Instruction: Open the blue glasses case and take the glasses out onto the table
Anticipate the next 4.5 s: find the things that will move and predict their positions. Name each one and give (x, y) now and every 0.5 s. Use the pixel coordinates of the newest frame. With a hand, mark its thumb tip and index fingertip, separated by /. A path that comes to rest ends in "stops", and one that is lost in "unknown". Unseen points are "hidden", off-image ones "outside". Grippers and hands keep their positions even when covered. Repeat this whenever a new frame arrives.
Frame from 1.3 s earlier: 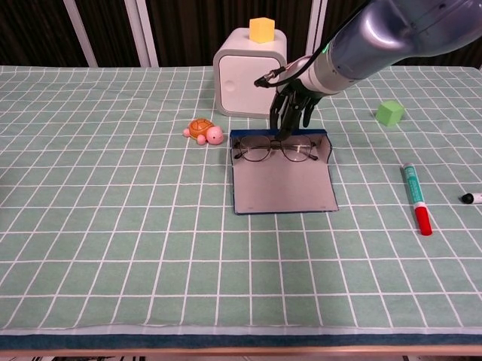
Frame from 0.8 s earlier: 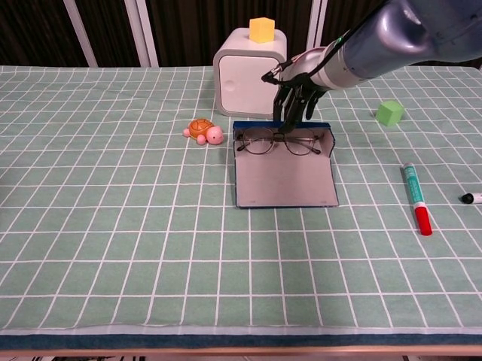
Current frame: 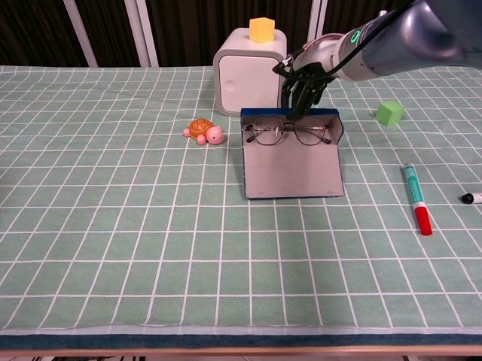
blue glasses case: (292, 152) (296, 149) (297, 145) (301, 142) (316, 124) (362, 84) (422, 104) (419, 132) (411, 143) (411, 143)
wire-frame glasses: (288, 132) (293, 130) (297, 134) (310, 196) stops
black robot hand: (291, 119)/(285, 112) (295, 116)/(289, 110) (297, 112)/(291, 105) (302, 108)/(296, 101) (320, 90)/(313, 83) (367, 47)/(362, 39) (425, 68)/(418, 62) (431, 99)/(418, 84) (435, 88)/(417, 64) outside

